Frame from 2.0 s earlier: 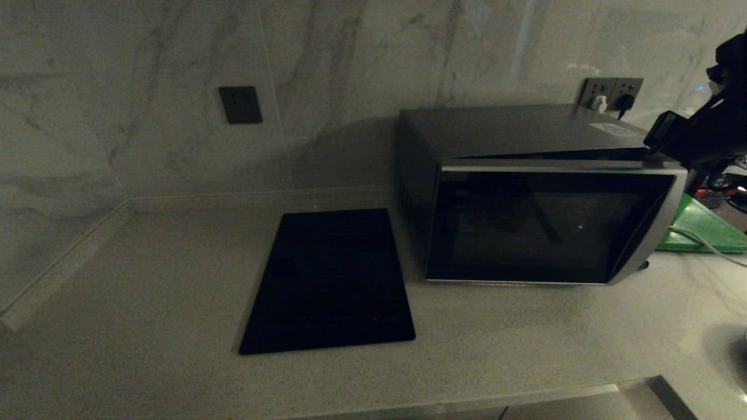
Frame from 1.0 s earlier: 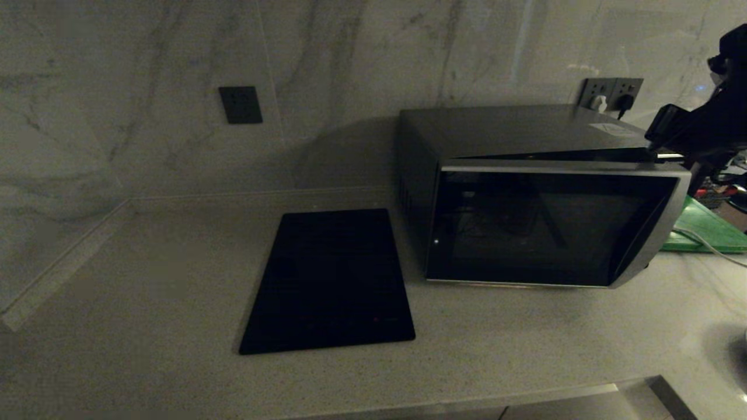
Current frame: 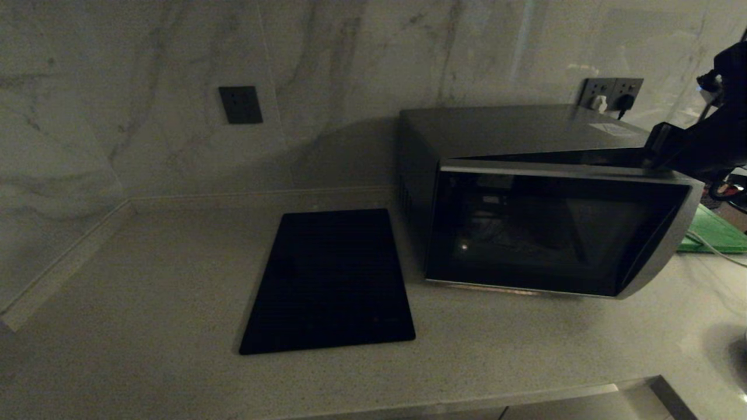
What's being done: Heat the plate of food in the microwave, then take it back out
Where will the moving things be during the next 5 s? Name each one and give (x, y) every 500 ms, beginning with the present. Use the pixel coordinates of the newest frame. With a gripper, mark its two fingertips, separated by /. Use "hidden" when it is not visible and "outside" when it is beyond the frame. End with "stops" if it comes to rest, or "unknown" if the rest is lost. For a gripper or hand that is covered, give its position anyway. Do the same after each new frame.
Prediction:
microwave door with dark glass: (557, 230) (568, 240) (578, 256) (582, 274) (581, 287) (570, 294) (550, 299) (530, 304) (515, 307) (505, 308) (502, 308)
robot's right gripper: (635, 160)/(637, 161) (640, 171)/(642, 171) (619, 179)/(620, 180) (619, 189)/(620, 189) (614, 204)/(615, 205) (595, 213)/(597, 213) (577, 224)/(579, 224) (559, 233)/(561, 233) (543, 245)/(545, 245) (508, 256)/(510, 256) (508, 257)/(510, 257)

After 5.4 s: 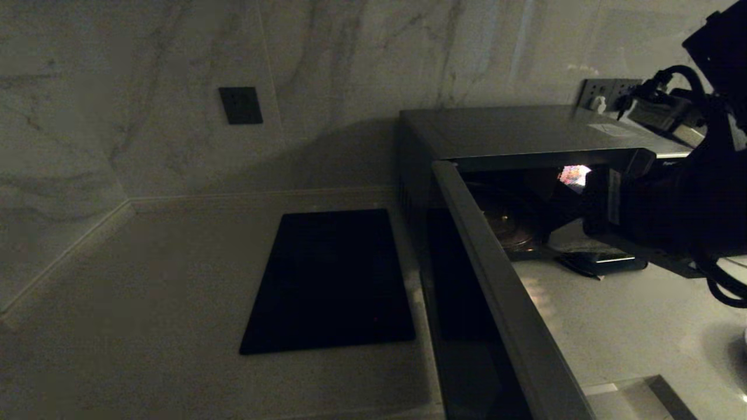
robot's right gripper: (543, 236)/(545, 236) (676, 217)/(678, 218) outside outside outside outside outside outside outside outside outside

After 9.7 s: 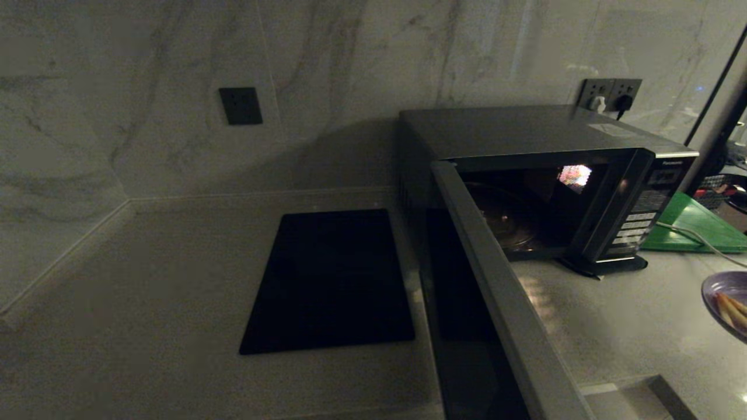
purple plate of fries: (742, 310) (670, 286) (584, 229) (539, 211) (510, 210) (493, 216) stops
robot's right gripper: outside (735, 314)/(736, 315) (619, 256)/(620, 258) (570, 234)/(570, 235) (541, 229)/(542, 229) (521, 233)/(522, 234) (521, 238)/(522, 239) (518, 216)/(535, 239) (537, 205)/(563, 240) (626, 223)/(658, 250) (739, 195)/(741, 197)

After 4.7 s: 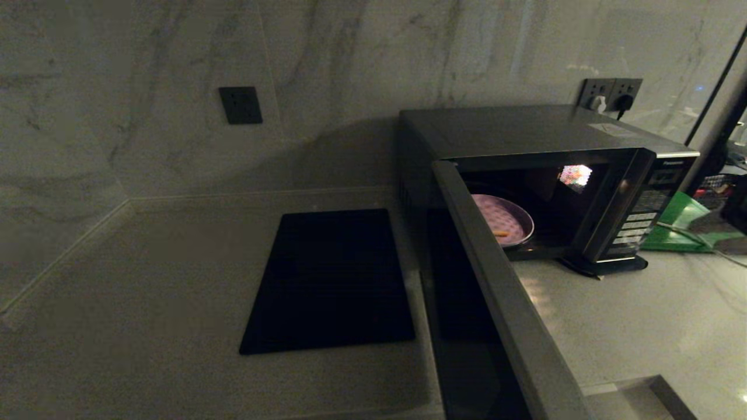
microwave door with dark glass: (500, 308) (500, 308) (500, 308) (500, 308) (522, 306) (553, 299) (579, 286) (580, 262) (565, 239) (557, 233) (549, 226)
robot's right gripper: (676, 222)/(696, 236) outside outside (462, 188)/(464, 189) (441, 248)/(443, 248) (479, 234)/(481, 234) (510, 222)/(512, 222) (552, 213)/(554, 214) (607, 202)/(609, 203) (628, 186)/(630, 186) (610, 179)/(611, 180)

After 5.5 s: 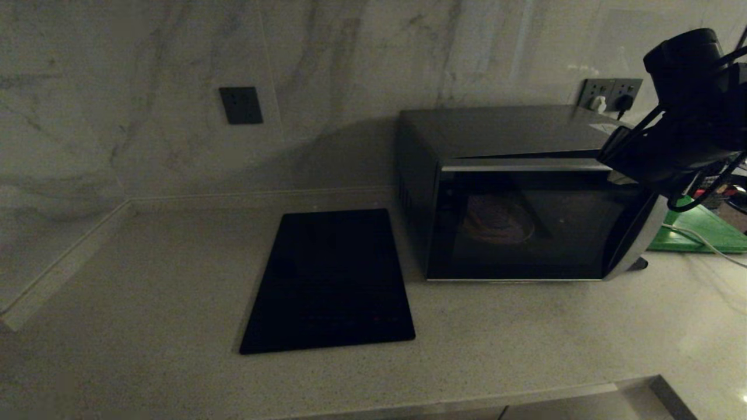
robot's right gripper: (602, 172)/(603, 173) (591, 169)/(592, 170) (582, 175)/(583, 175) (581, 169)/(582, 170) (584, 161)/(585, 162) (587, 160)/(588, 161) (588, 159)/(589, 160) (587, 160)/(588, 161) (630, 164)/(631, 166) outside (702, 218)/(702, 219)

